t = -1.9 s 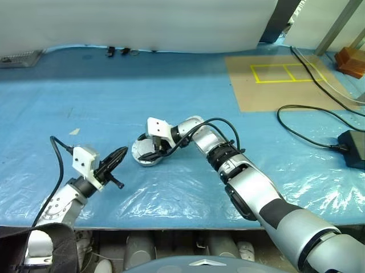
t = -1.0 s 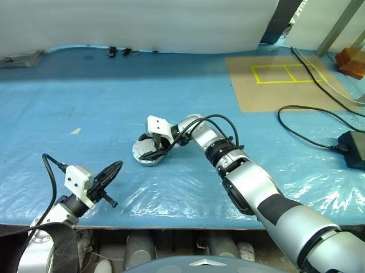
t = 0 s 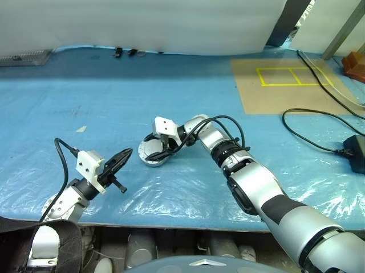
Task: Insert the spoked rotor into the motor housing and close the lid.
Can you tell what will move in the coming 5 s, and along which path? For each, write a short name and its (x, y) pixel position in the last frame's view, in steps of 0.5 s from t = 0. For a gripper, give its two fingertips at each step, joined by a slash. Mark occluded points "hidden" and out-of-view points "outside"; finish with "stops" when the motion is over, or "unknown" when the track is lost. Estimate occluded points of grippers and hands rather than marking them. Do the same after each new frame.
left gripper: (131, 148)/(132, 150) (134, 146)/(135, 148) (137, 144)/(139, 146) (143, 146)/(145, 148) (151, 147)/(152, 149) (153, 147)/(155, 149) (154, 146)/(155, 148) (153, 146)/(155, 147) (149, 146)/(151, 148) (146, 147)/(148, 148) (143, 145)/(145, 147)
right gripper: (144, 140)/(145, 159) (145, 141)/(147, 160) (146, 142)/(148, 161) (145, 142)/(148, 162) (144, 142)/(147, 163) (146, 139)/(149, 164) (154, 132)/(154, 155) (170, 134)/(165, 148) (170, 147)/(165, 150) (164, 155)/(158, 152) (162, 154)/(157, 149)

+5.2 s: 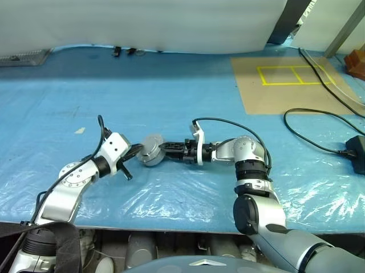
round silver lid: (150, 149) (148, 145) (149, 145) (152, 145) (154, 145) (152, 143) (148, 133) (143, 118) (138, 117) (135, 119) (131, 119)
round silver motor housing: (153, 151) (151, 148) (152, 148) (153, 148) (155, 148) (152, 146) (149, 136) (143, 121) (139, 120) (136, 122) (132, 121)
left gripper: (141, 144)/(143, 146) (140, 143)/(142, 145) (142, 143)/(144, 145) (144, 143)/(146, 145) (146, 144)/(148, 146) (142, 140)/(144, 142) (127, 130)/(129, 133) (131, 121)/(132, 126) (133, 117)/(133, 124) (132, 113)/(131, 121) (125, 110)/(125, 119)
right gripper: (163, 152)/(159, 146) (164, 148)/(163, 145) (166, 153)/(163, 147) (166, 154)/(161, 147) (165, 155)/(159, 148) (164, 153)/(159, 147) (159, 146)/(156, 139) (153, 134)/(150, 126) (150, 133)/(146, 126) (149, 134)/(145, 127) (152, 129)/(146, 118)

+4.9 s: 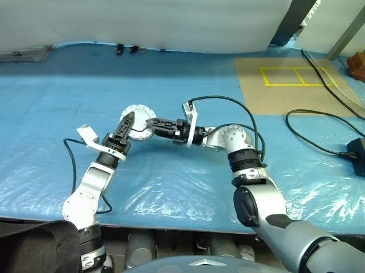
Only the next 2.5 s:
round silver lid: (138, 121) (103, 115) (74, 125) (70, 129) (66, 132) (64, 134)
round silver motor housing: (139, 123) (104, 118) (75, 129) (71, 132) (67, 135) (65, 136)
left gripper: (133, 111)/(132, 121) (93, 108)/(95, 117) (62, 120)/(66, 130) (60, 123)/(69, 135) (103, 121)/(119, 133) (131, 122)/(151, 135)
right gripper: (152, 131)/(146, 121) (149, 120)/(145, 112) (148, 120)/(143, 114) (151, 126)/(146, 125) (175, 119)/(165, 129) (190, 118)/(178, 135)

